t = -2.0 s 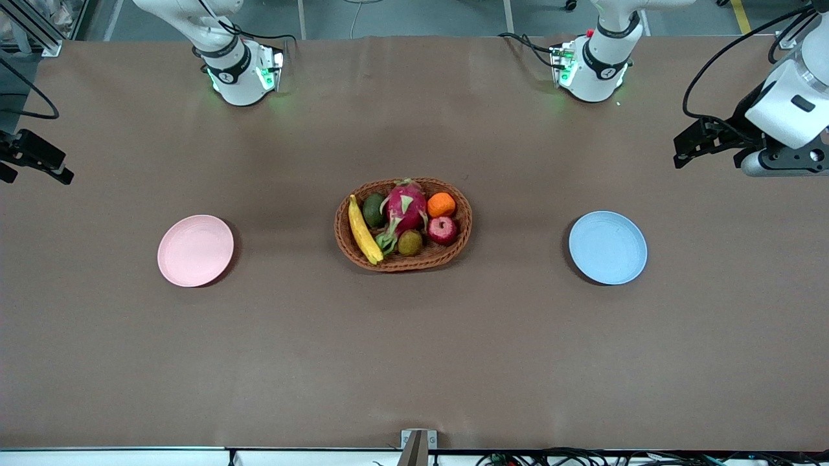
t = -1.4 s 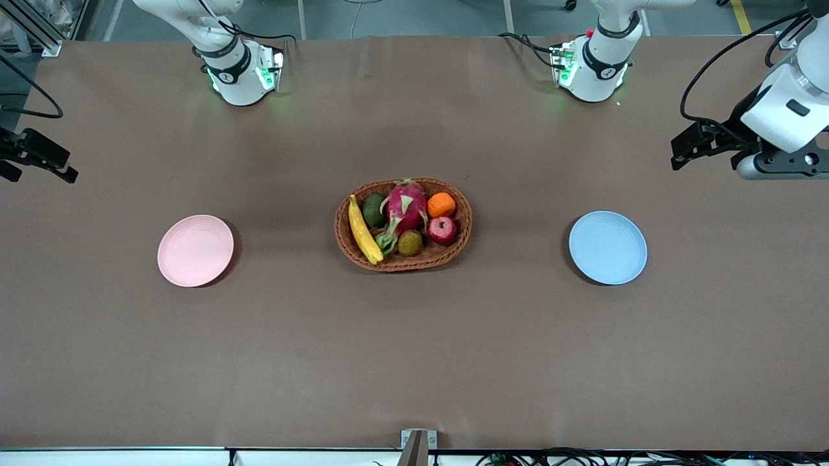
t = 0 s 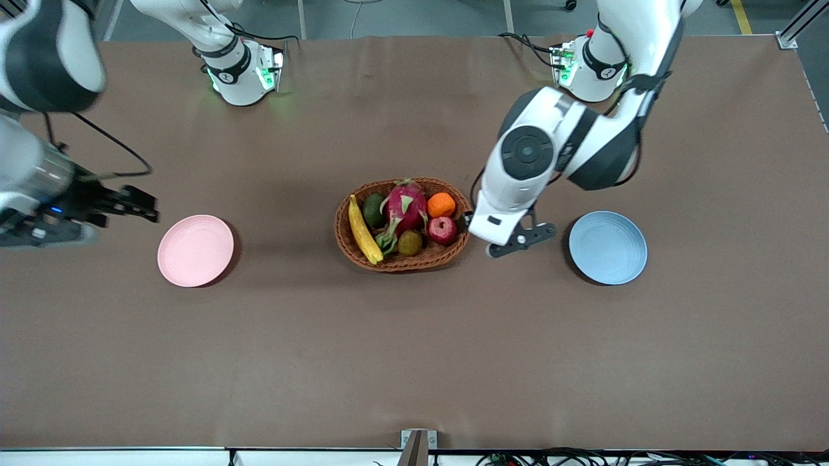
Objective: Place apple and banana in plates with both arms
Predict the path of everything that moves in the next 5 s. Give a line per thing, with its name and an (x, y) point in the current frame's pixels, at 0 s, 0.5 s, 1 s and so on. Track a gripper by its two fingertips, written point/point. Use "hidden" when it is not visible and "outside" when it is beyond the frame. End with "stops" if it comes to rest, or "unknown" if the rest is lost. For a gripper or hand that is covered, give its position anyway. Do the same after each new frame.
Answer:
red apple: (442, 230) (442, 230) (442, 230) hidden hidden (495, 234) (569, 241) (622, 243) (634, 240) (621, 241) (614, 243)
robot's left gripper: (474, 228)/(512, 215) (441, 237)/(471, 218) (433, 241)/(461, 222) (428, 241)/(453, 222) (428, 240)/(450, 224) (489, 247)/(514, 228) (564, 256)/(590, 238) (629, 254)/(656, 241) (624, 247)/(649, 236) (610, 249)/(635, 239) (603, 251)/(626, 241)
robot's right gripper: (106, 222)/(154, 217) (206, 250)/(246, 240) (290, 246)/(326, 228) (334, 256)/(362, 240) (347, 258)/(371, 243) (356, 255)/(379, 240) (362, 257)/(382, 244) (364, 258)/(385, 244) stops

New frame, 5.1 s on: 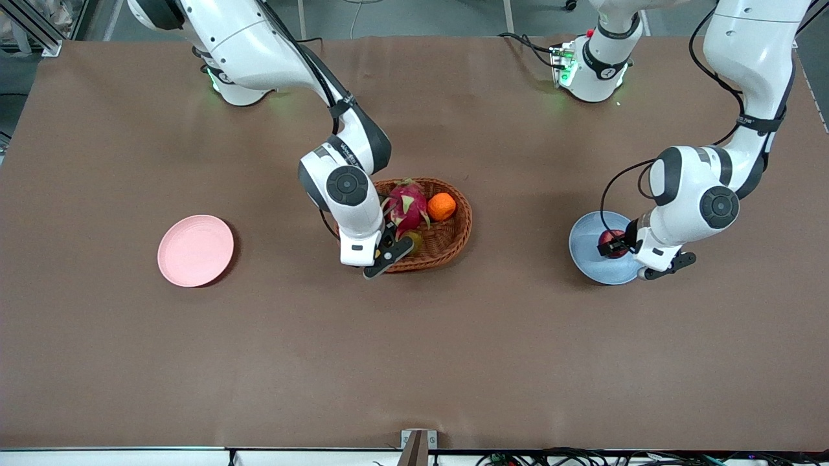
yellow banana: hidden hidden hidden (273, 236) (199, 238) (189, 239) (194, 243) (200, 246) (206, 248) stops
robot's left gripper: (602, 251)/(626, 241) (599, 252)/(629, 240) (619, 257)/(651, 244) (661, 254)/(699, 241) (702, 214)/(753, 208) (714, 169)/(770, 167) (709, 163)/(765, 160) (711, 165)/(767, 162) (709, 166)/(765, 163) (707, 163)/(763, 161) (700, 163)/(756, 161)
robot's right gripper: (367, 262)/(383, 250) (368, 262)/(380, 253) (364, 266)/(376, 257) (259, 275)/(275, 270) (176, 271)/(192, 270) (169, 271)/(182, 269) (172, 272)/(193, 268) (111, 266)/(151, 260) (50, 222)/(98, 222) (5, 214)/(59, 216) (6, 204)/(60, 206)

